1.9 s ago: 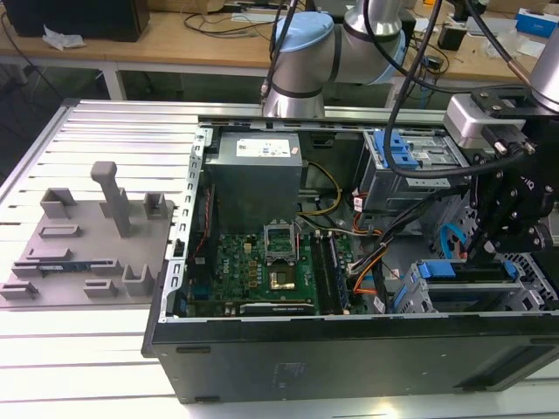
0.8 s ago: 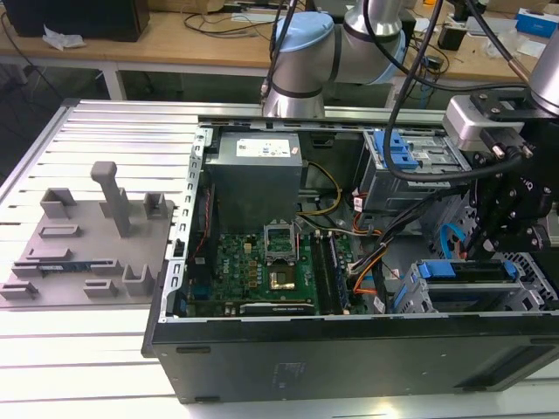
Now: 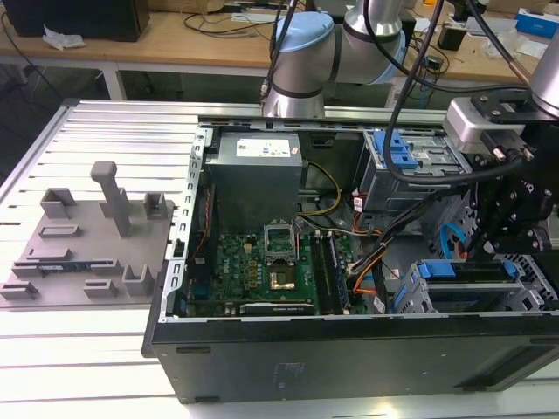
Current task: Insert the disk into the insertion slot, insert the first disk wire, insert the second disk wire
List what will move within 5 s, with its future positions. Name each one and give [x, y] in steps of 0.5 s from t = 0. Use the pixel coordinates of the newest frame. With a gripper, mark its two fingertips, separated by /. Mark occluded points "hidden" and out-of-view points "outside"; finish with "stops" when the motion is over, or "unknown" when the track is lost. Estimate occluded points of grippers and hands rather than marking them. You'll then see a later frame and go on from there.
gripper: [478, 252]/[480, 256] [479, 252]/[482, 256] [480, 252]/[482, 257] [480, 253]/[482, 257] [479, 254]/[481, 258] [479, 255]/[481, 259] [478, 257]/[480, 261] [477, 260]/[479, 265] [476, 262]/[478, 267] [482, 250]/[487, 260] [494, 235]/[499, 244]

